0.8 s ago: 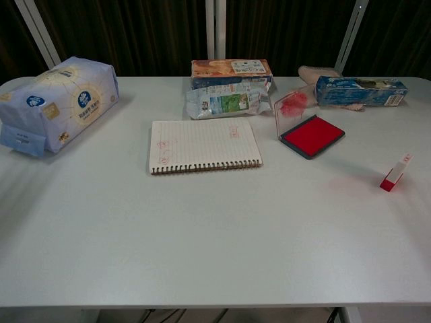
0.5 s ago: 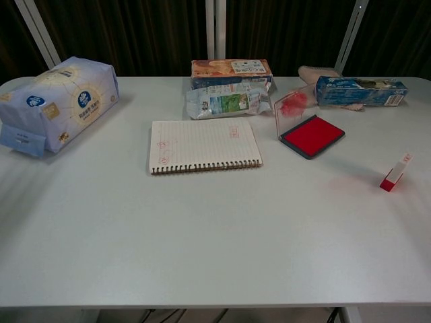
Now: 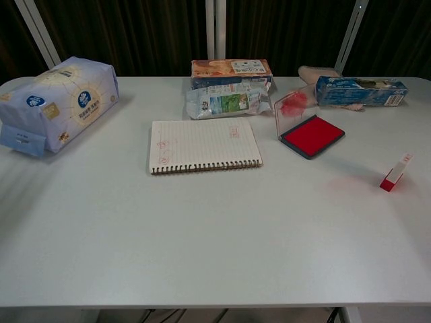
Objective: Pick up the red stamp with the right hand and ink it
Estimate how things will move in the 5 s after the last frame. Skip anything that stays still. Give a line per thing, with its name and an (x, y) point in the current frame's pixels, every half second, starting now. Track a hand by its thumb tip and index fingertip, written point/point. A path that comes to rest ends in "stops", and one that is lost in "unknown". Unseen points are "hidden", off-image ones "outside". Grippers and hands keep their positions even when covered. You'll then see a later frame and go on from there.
red and white stamp: (396, 173) (396, 173) (396, 173) (396, 173) (396, 173) (396, 173) (396, 173) (397, 173) (399, 173) (396, 162) (377, 138)
right robot hand: outside outside (428, 166)/(381, 122) (422, 166)/(375, 129) (417, 167)/(382, 144) (410, 171)/(387, 158) (407, 172)/(391, 162) (407, 173)/(394, 164) (406, 172)/(397, 165) (402, 162)/(395, 154) (382, 136)/(374, 129)

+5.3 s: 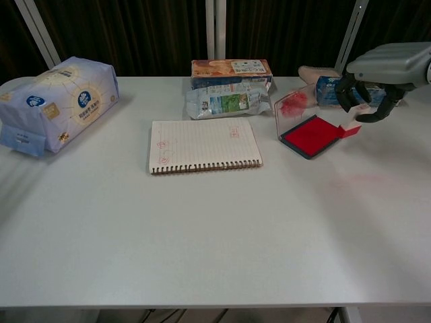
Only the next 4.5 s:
red and white stamp: (354, 121) (324, 123) (325, 127) (324, 127) (330, 119) (351, 124) (370, 152) (368, 159) (369, 161) (372, 161)
right robot hand: (356, 118)/(349, 112) (323, 122)/(316, 116) (323, 126)/(317, 119) (322, 126)/(315, 119) (330, 118)/(322, 112) (353, 123)/(345, 116) (373, 152)/(365, 145) (371, 158)/(363, 152) (374, 160)/(361, 153) (378, 163)/(355, 151)

